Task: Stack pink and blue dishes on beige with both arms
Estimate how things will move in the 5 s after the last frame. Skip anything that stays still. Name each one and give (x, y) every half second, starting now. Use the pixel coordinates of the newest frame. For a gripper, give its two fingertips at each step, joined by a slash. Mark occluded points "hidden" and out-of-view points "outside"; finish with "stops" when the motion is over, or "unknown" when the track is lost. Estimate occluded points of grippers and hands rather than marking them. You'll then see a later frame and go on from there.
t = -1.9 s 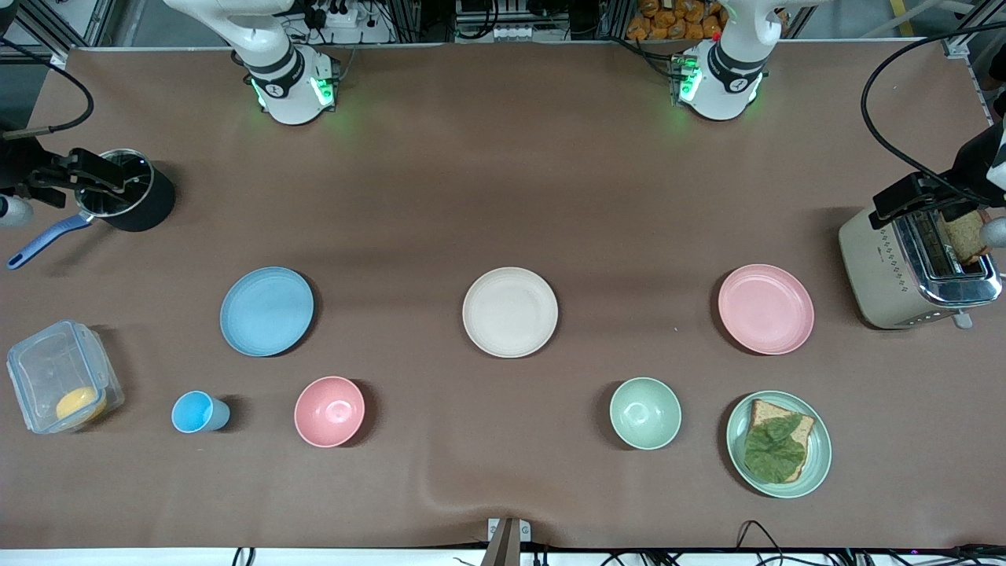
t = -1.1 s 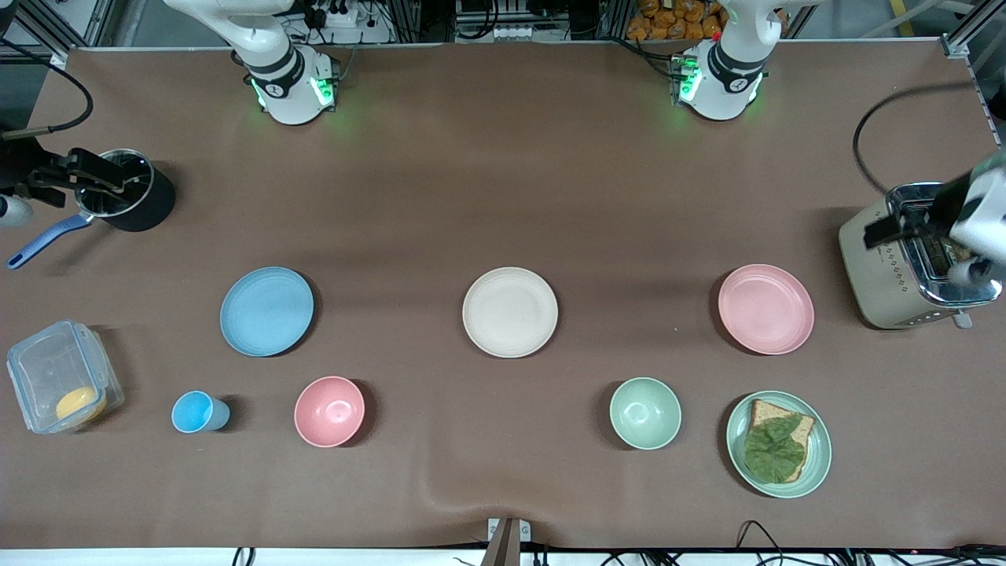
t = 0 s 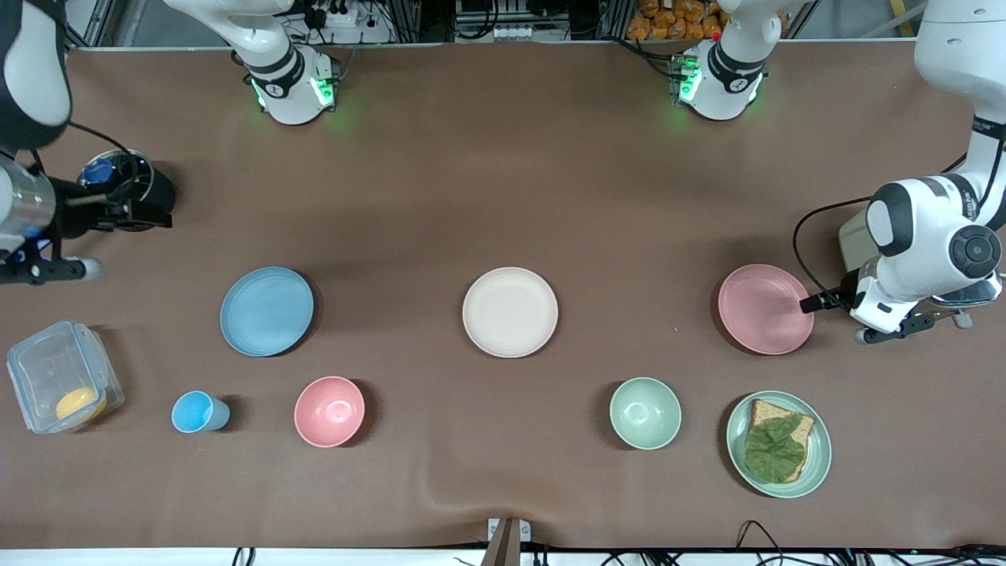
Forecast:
pink plate: (765, 310) (765, 310) (765, 310) (760, 323) (730, 316) (642, 293) (540, 285) (520, 296) (513, 304) (511, 307) (514, 313)
robot's left gripper: (806, 309)/(845, 298) (806, 312)/(844, 302) (799, 313)/(825, 307) (810, 317)/(813, 317) (783, 316)/(785, 315) (701, 282)/(704, 282) (585, 272)/(587, 272) (562, 286)/(565, 286) (557, 293)/(559, 293) (554, 297)/(556, 296) (555, 304)/(563, 303)
robot's right gripper: (114, 224)/(167, 221) (113, 239)/(161, 239) (155, 286)/(198, 285) (188, 301)/(227, 300) (207, 303)/(244, 301) (219, 306)/(252, 306) (235, 306)/(240, 305) (235, 306)/(238, 306) (232, 304)/(234, 304) stops

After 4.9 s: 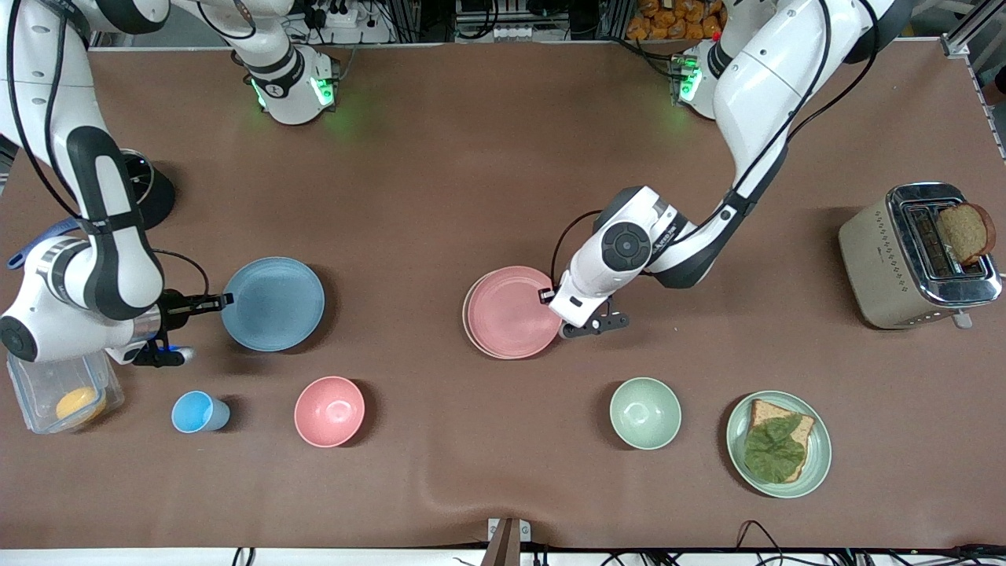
blue plate: (274, 303) (313, 306) (353, 308) (406, 311) (467, 314) (499, 310) (506, 307) stops
robot's left gripper: (557, 302)/(561, 301) (579, 333)/(616, 327) (711, 328)/(769, 317) (782, 303)/(852, 296) (838, 236)/(912, 225) (858, 230)/(928, 224) (846, 233)/(912, 227) (864, 219)/(932, 211) (861, 212)/(930, 205) (855, 210)/(925, 204) (863, 205)/(933, 197)
robot's right gripper: (229, 297)/(231, 297) (242, 290)/(243, 290) (283, 291)/(285, 291) (365, 289)/(367, 289) (437, 284)/(439, 285) (470, 281)/(472, 283) (472, 275)/(473, 276) (469, 274)/(476, 279) (434, 279)/(462, 302) (294, 298)/(333, 306) (169, 281)/(217, 273)

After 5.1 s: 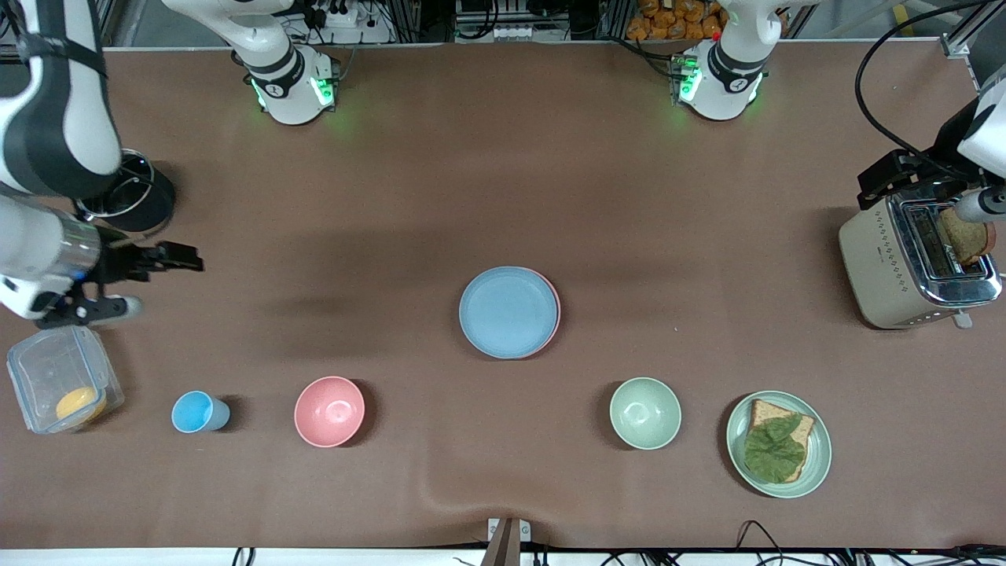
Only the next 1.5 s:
robot's right gripper: (149, 275)/(199, 265) (100, 225)/(159, 220) (85, 212)/(146, 208) (76, 216)/(138, 212)

